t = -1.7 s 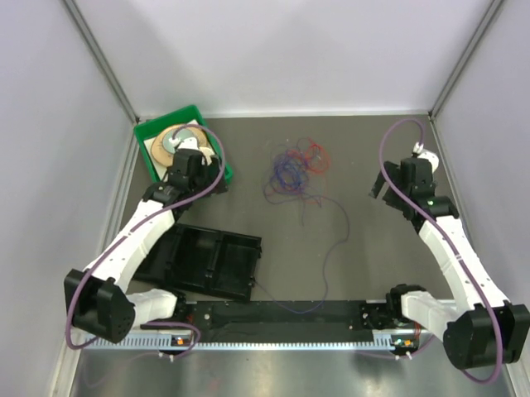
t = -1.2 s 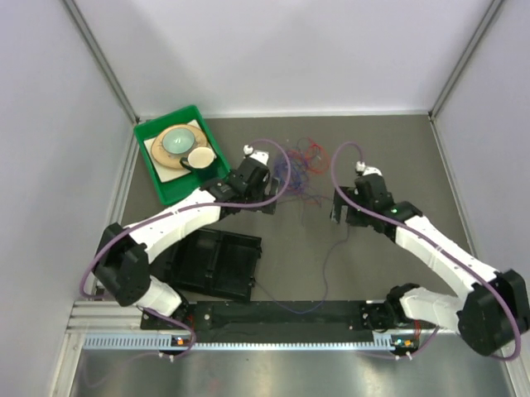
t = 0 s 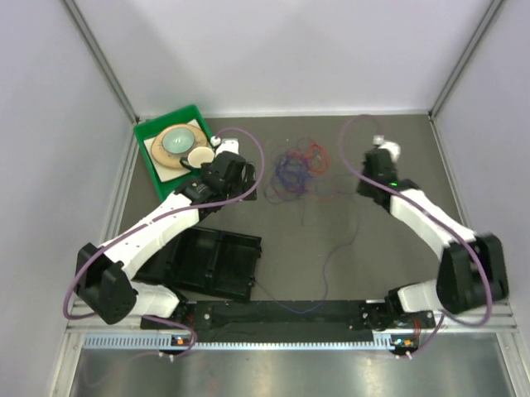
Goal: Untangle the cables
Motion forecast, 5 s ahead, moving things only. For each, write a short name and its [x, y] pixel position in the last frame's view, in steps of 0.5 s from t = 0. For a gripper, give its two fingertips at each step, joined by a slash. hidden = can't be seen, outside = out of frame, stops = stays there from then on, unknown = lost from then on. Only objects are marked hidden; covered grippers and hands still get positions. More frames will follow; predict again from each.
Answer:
blue cable: [291, 172] [304, 176] [305, 176] [305, 177] [306, 177] [306, 177] [306, 177] [306, 177] [305, 177] [303, 176] [302, 173]
purple cable: [307, 212] [315, 213] [316, 213] [317, 213] [318, 213] [318, 213] [326, 207] [333, 204] [337, 204] [337, 203] [339, 199]
robot's left gripper: [222, 190]/[251, 189] [220, 196]/[248, 195] [241, 203]/[267, 202] [240, 200]/[266, 198] [241, 200]/[267, 199] [242, 199]/[268, 198] [237, 201]/[264, 200] [241, 200]/[267, 199] [248, 195]/[273, 194] [242, 191]/[267, 189] [231, 189]/[256, 184]
robot's right gripper: [363, 187]/[363, 187] [358, 183]/[385, 193] [304, 217]/[321, 219] [354, 190]/[359, 191] [354, 227]/[374, 234] [347, 239]/[357, 246] [375, 226]/[375, 226] [376, 172]/[398, 183] [318, 182]/[335, 186] [320, 174]/[320, 174] [336, 103]/[336, 103]

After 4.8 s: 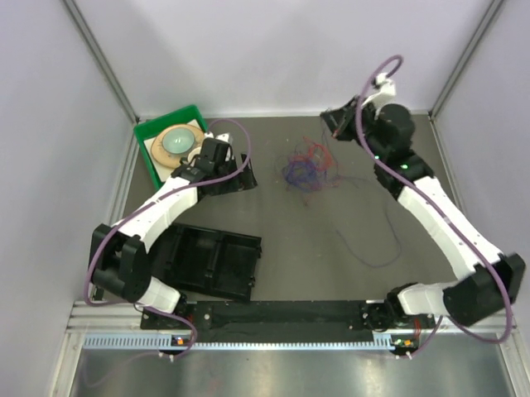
blue cable: [301, 172] [304, 175] [307, 176] [309, 177] [309, 177] [308, 169] [309, 144] [310, 115] [292, 96] [269, 98] [261, 132]
red cable: [315, 161] [316, 165] [317, 166] [319, 168] [319, 168] [317, 166] [311, 164] [311, 164] [311, 164] [315, 166] [327, 171]
purple cable: [337, 198] [341, 201] [343, 203] [343, 203] [343, 203] [341, 203] [338, 203] [337, 203] [336, 203] [342, 199] [359, 188]
robot's left gripper: [231, 190]/[256, 185] [232, 190]/[257, 185] [269, 186]/[292, 187] [290, 178]/[305, 180] [298, 170]/[312, 172] [299, 168]/[299, 168] [298, 95]/[298, 95] [295, 58]/[295, 58] [279, 50]/[279, 50] [198, 47]/[198, 47] [215, 95]/[215, 95]
robot's right gripper: [322, 114]/[322, 114] [373, 149]/[386, 154] [358, 184]/[374, 192] [357, 191]/[373, 199] [358, 193]/[371, 200] [359, 194]/[370, 200] [359, 193]/[370, 199] [342, 195]/[359, 201] [305, 186]/[318, 191] [354, 142]/[354, 142] [419, 121]/[419, 121]

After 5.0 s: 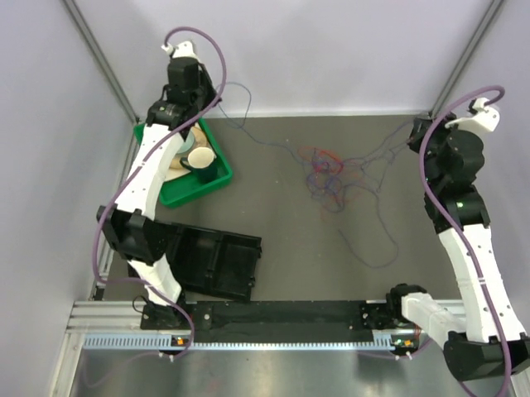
blue cable: [261, 132] [256, 130] [249, 119] [256, 117] [267, 124] [254, 153] [263, 179] [267, 197] [262, 212] stops
red cable: [327, 171] [329, 175] [329, 175] [328, 175] [328, 176] [328, 176] [328, 176] [328, 176] [334, 177] [339, 177] [339, 177]
purple cable: [359, 187] [351, 211] [349, 213] [349, 212] [349, 212] [349, 212] [349, 212] [349, 212] [352, 212] stops
robot's left gripper: [214, 92]/[214, 92] [218, 95]/[218, 95] [211, 85]/[211, 85] [213, 89]/[213, 89] [225, 121]/[225, 121] [229, 130]/[229, 130] [253, 159]/[253, 159] [239, 176]/[259, 175] [255, 182]/[282, 188] [247, 212]/[271, 221] [249, 211]/[276, 217]
robot's right gripper: [418, 118]/[418, 118] [360, 185]/[384, 195] [317, 179]/[335, 175] [323, 165]/[323, 165] [322, 98]/[322, 98] [275, 186]/[289, 186] [311, 165]/[331, 165] [315, 180]/[337, 179] [339, 187]/[339, 187] [347, 185]/[347, 185] [347, 186]/[347, 186]

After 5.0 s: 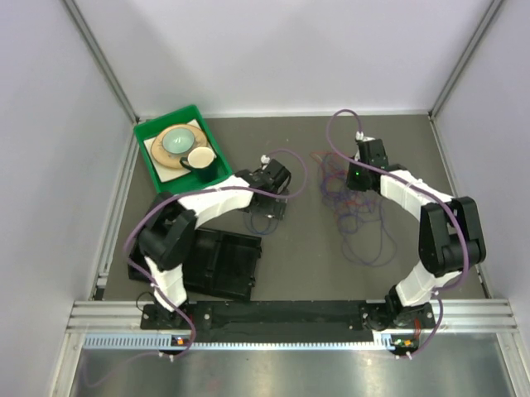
blue cable: [262, 213] [263, 213] [264, 213] [263, 209] [248, 186] [211, 167] [203, 168] [203, 168] [203, 168] [203, 169] [202, 180]
black three-compartment tray: [195, 260] [195, 260] [195, 260] [195, 260] [195, 260] [195, 260] [196, 259] [196, 258] [196, 256] [198, 245] [205, 234]
robot's left gripper: [249, 211]/[276, 217] [240, 214]/[268, 218] [235, 217]/[259, 214] [254, 213]/[257, 212] [246, 189]/[246, 189] [198, 140]/[198, 140] [192, 144]/[192, 144] [191, 145]/[191, 145] [191, 144]/[191, 144] [191, 144]/[191, 144] [184, 164]/[184, 164]
robot's right gripper: [347, 186]/[347, 186] [344, 184]/[344, 184] [342, 184]/[342, 184] [335, 185]/[348, 187] [335, 173]/[356, 177] [272, 215]/[291, 213] [246, 236]/[264, 237] [252, 240]/[268, 240] [254, 236]/[259, 235] [254, 209]/[259, 208] [243, 190]/[261, 186]

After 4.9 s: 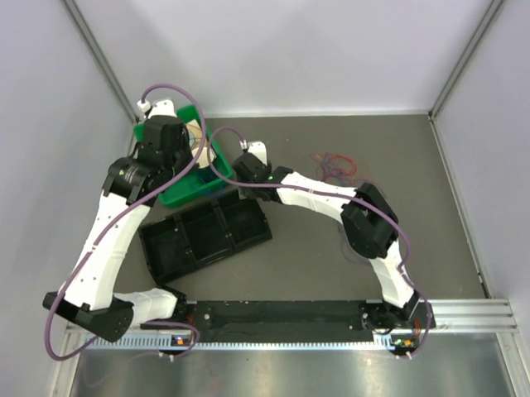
blue cable: [204, 174] [198, 199] [195, 217] [202, 230] [206, 236] stops
robot's left gripper: [188, 157]/[188, 157] [176, 178]/[176, 178] [182, 201]/[182, 201] [195, 215]/[195, 215] [200, 224]/[203, 223] [189, 205]/[207, 197] [197, 213]/[203, 210] [231, 189]/[252, 187] [232, 194]/[253, 192] [229, 195]/[250, 193] [240, 189]/[262, 188]
robot's right gripper: [245, 191]/[260, 188] [264, 182]/[284, 179] [310, 185]/[331, 187] [310, 193]/[330, 196] [311, 199]/[331, 202] [307, 198]/[327, 201] [304, 201]/[323, 204] [346, 177]/[369, 184] [315, 150]/[333, 147] [318, 156]/[323, 153] [315, 157]/[315, 157]

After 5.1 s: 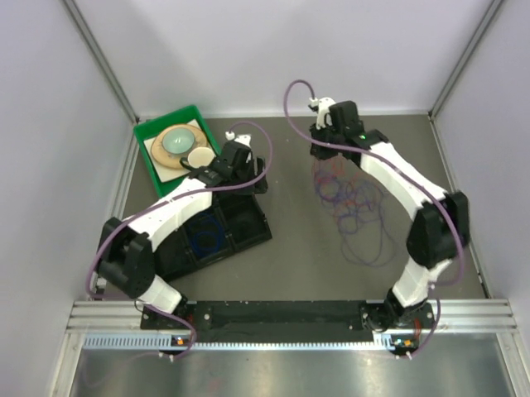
red cable: [340, 178] [334, 179] [334, 179] [333, 179] [332, 179] [331, 179] [331, 179] [333, 179] [333, 179] [332, 175] [327, 161]
robot's left gripper: [245, 187]/[266, 186] [275, 175]/[290, 175] [291, 187]/[305, 193] [294, 185]/[305, 191] [289, 170]/[289, 170] [289, 147]/[289, 147] [287, 163]/[299, 169] [295, 181]/[305, 191] [298, 176]/[303, 181] [294, 167]/[294, 167] [273, 109]/[273, 109]
robot's right gripper: [312, 153]/[314, 152] [324, 166]/[344, 165] [343, 167]/[364, 171] [348, 173]/[369, 177] [346, 176]/[365, 180] [342, 165]/[356, 166] [347, 168]/[347, 168] [355, 160]/[355, 160] [354, 164]/[354, 164] [356, 163]/[356, 163] [358, 162]/[358, 162]

